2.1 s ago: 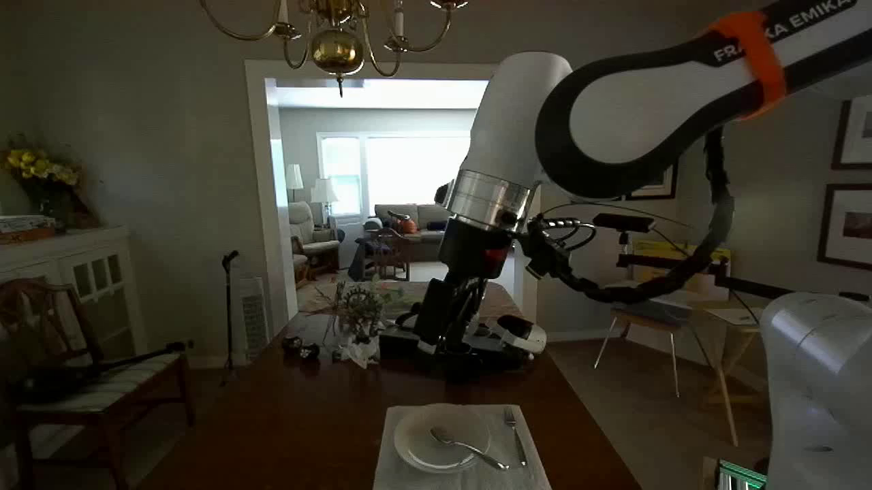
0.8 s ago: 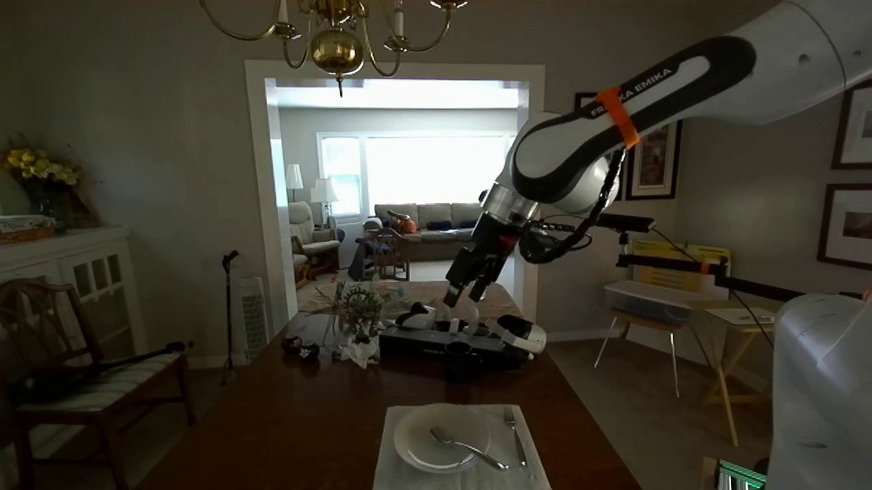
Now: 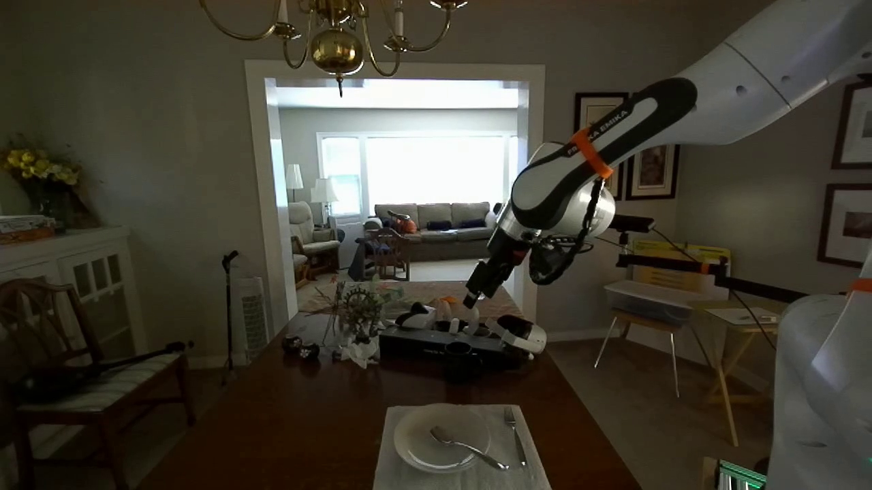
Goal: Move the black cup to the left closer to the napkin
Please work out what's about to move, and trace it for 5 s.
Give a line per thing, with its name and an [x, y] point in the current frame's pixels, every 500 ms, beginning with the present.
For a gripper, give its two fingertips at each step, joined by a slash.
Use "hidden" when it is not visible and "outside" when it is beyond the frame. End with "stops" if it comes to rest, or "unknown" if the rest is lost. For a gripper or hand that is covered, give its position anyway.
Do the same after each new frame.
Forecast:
gripper: [487, 297]/[469, 307] [496, 295]/[483, 309] [495, 300]/[483, 316] [492, 300]/[480, 316] [483, 316]/[470, 334] [485, 340]/[473, 356] [491, 349]/[480, 363] [484, 351]/[473, 365] [479, 357]/[474, 364] stops

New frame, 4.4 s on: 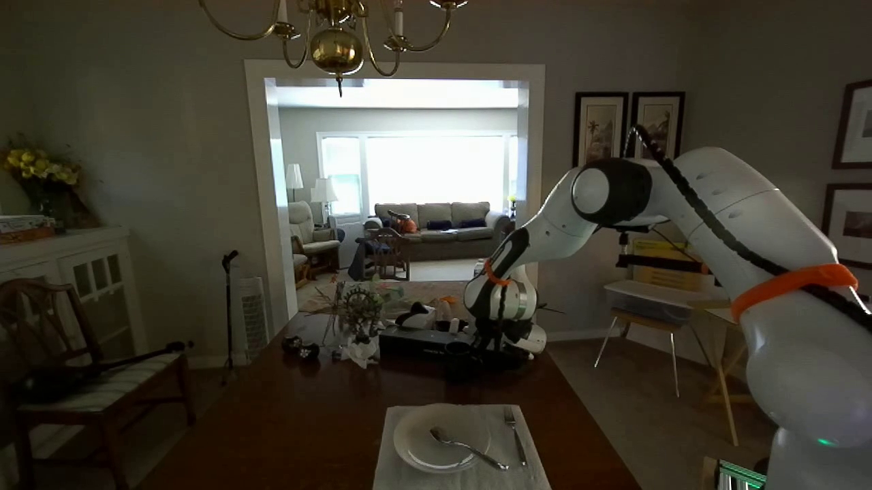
black cup: [461, 362] [464, 359] [467, 355] [501, 356] [523, 354] [527, 365] [537, 382] [543, 391] [530, 395] [529, 400] [529, 407]
gripper: [479, 359]/[475, 364] [478, 360]/[475, 364] [484, 355]/[481, 358] [519, 357]/[515, 360] [538, 353]/[533, 356] [540, 361]/[535, 364] [552, 381]/[546, 384] [557, 395]/[551, 398] [543, 399]/[536, 402] [543, 404]/[536, 407] [549, 413]/[542, 416]

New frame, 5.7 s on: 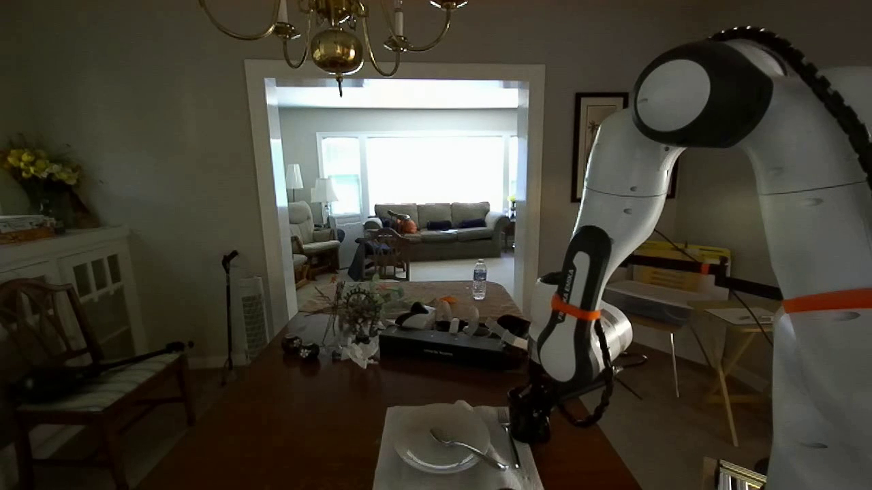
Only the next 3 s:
gripper: [544, 419]/[537, 422] [548, 416]/[541, 419] [554, 412]/[548, 414] [548, 416]/[541, 418] [548, 416]/[541, 419] [557, 418]/[538, 424] [562, 412]/[529, 423]

